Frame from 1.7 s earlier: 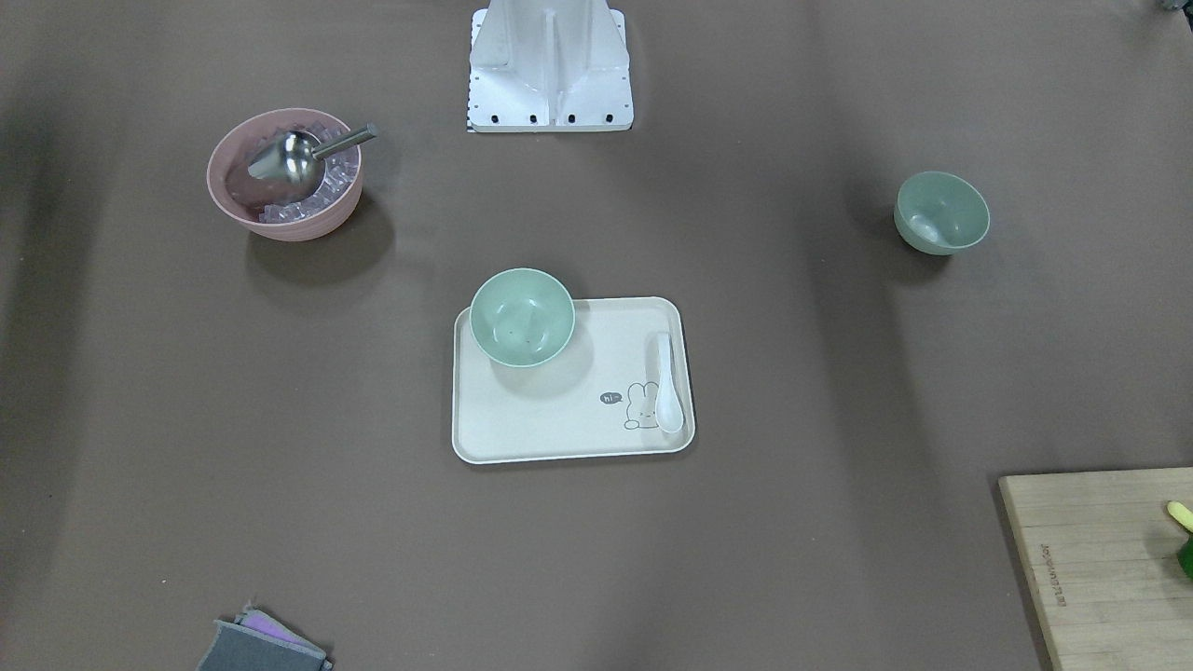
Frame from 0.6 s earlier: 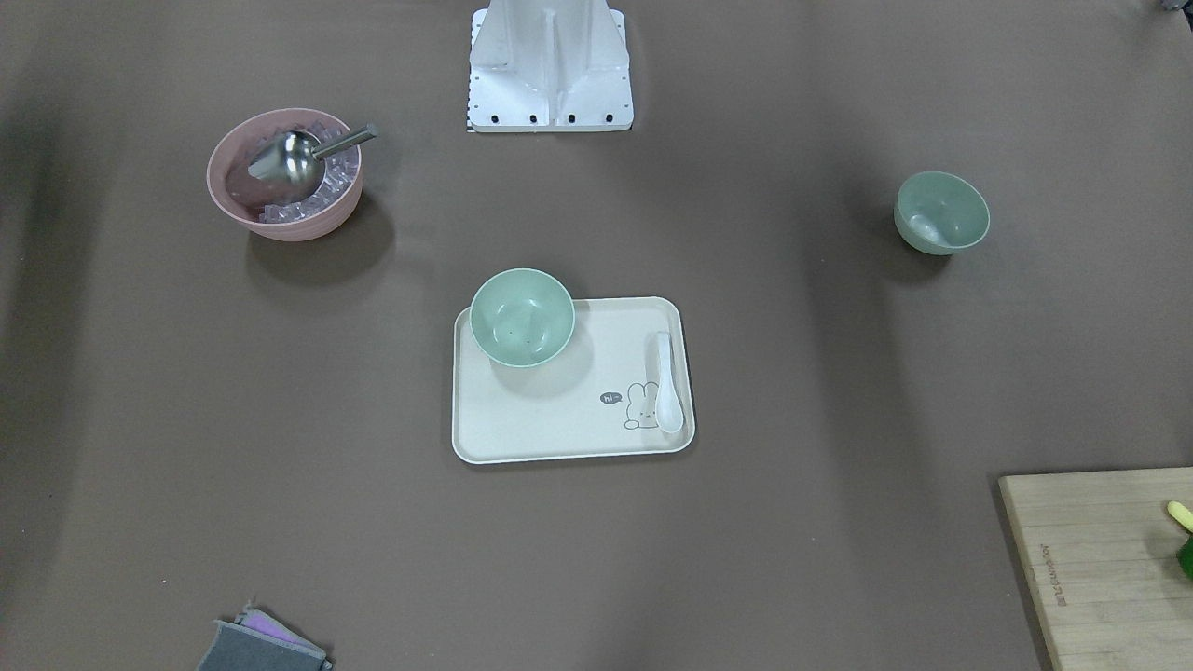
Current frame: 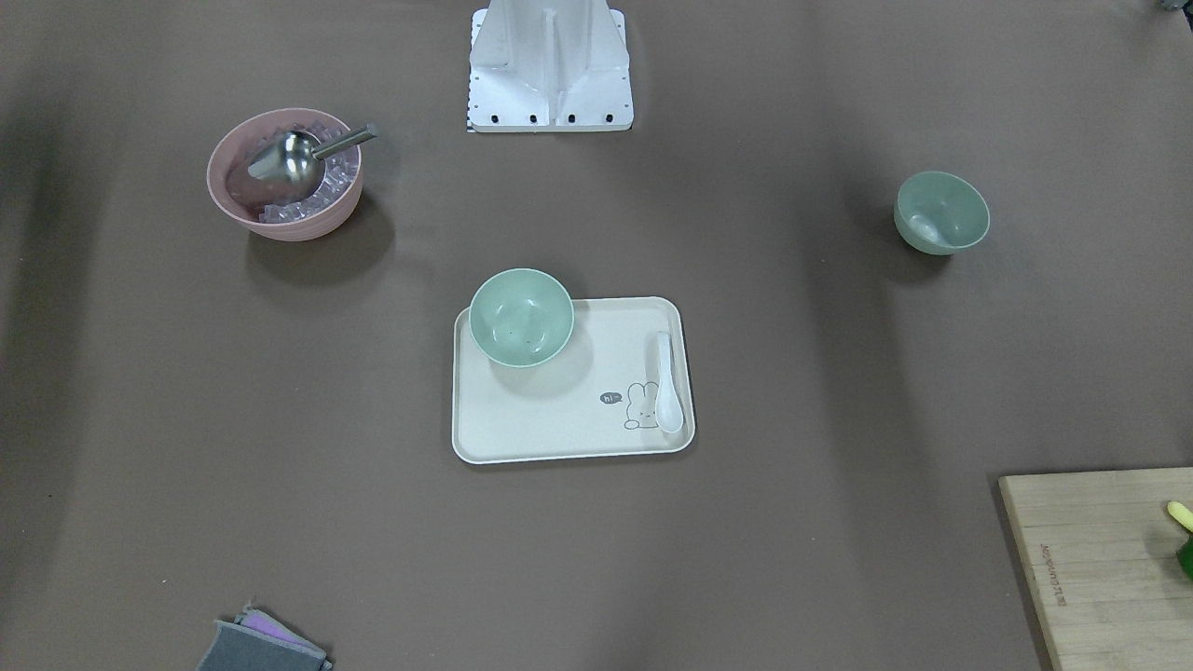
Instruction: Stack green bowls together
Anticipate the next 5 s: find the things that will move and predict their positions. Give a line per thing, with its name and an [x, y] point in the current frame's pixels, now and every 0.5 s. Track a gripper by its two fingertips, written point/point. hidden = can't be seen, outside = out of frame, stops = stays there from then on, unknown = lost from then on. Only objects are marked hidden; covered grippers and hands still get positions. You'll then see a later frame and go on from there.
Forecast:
robot's left gripper: outside outside outside outside outside outside/[1157, 287] [1081, 252]/[1026, 246] [1020, 241]/[969, 232] [1011, 241]/[964, 233] [992, 242]/[965, 237] [982, 241]/[955, 236]

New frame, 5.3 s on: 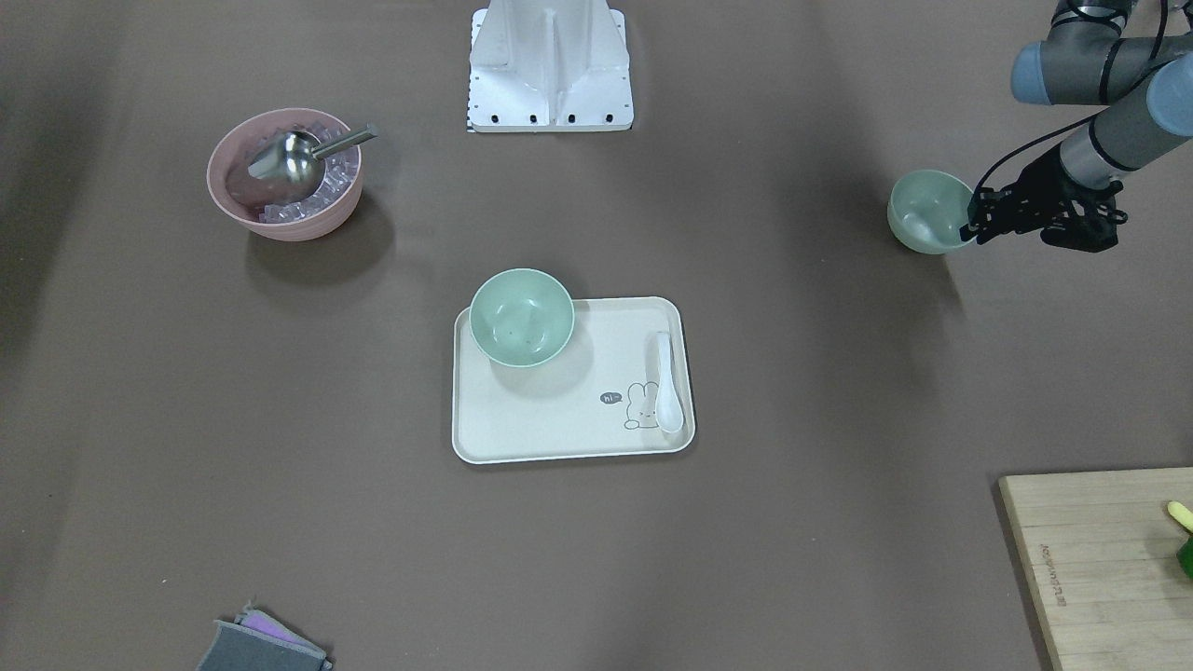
green bowl: [932, 211] [913, 219] [895, 228] [879, 236] [867, 241] [865, 244] [864, 248] [814, 260] [726, 278] [639, 296] [560, 300]
robot's left gripper: [977, 240]/[955, 236] [954, 225]/[952, 224] [935, 232]/[933, 232] [911, 243]/[910, 243] [905, 246]/[903, 246] [905, 246]/[904, 246] [906, 248]/[905, 248] [871, 275]/[869, 275] [799, 296]/[797, 296] [695, 306]/[693, 306] [595, 307]/[593, 307]

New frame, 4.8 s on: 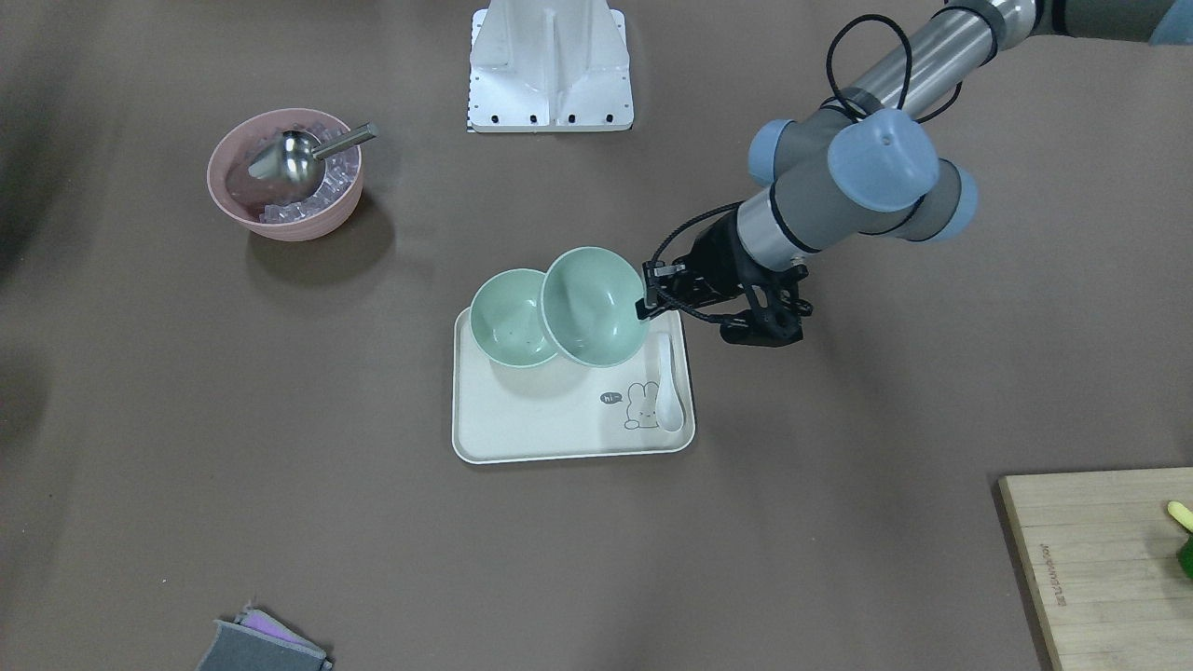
green bowl: [595, 306] [523, 294] [515, 304] [516, 313] stops
green bowl: hidden hidden hidden hidden hidden hidden [296, 252] [368, 260] [454, 271] [511, 282] [513, 293]
robot's left gripper: [643, 314]/[641, 313] [566, 299]/[563, 299] [560, 298]/[558, 298] [568, 296]/[549, 295] [662, 317]/[606, 317] [815, 343]/[765, 348] [888, 342]/[844, 346] [894, 340]/[851, 345] stops
robot's right gripper: outside outside outside outside outside outside [186, 257]/[184, 258] [363, 249]/[360, 250] [425, 264]/[422, 265] [459, 292]/[456, 292] [464, 292]/[461, 292]

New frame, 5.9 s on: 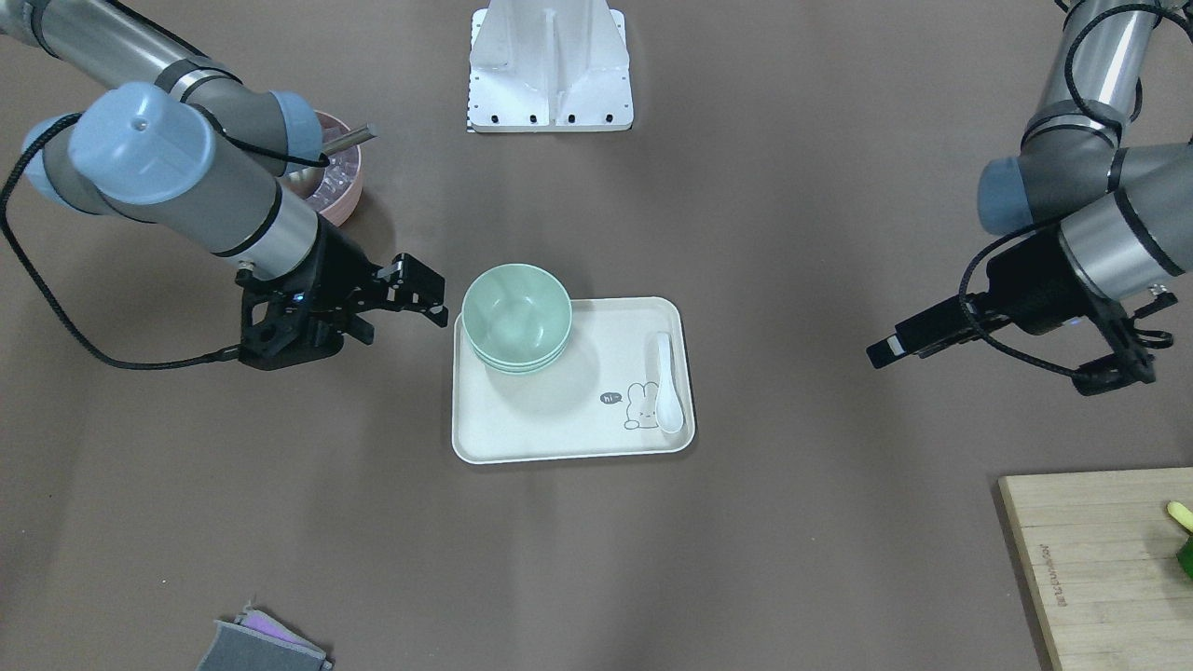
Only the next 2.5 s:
robot's left gripper: [911, 351]/[869, 359] [1097, 414]/[1051, 420] outside outside outside outside
robot's right gripper: [440, 316]/[372, 332] [234, 411]/[153, 421] [33, 437]/outside outside outside outside

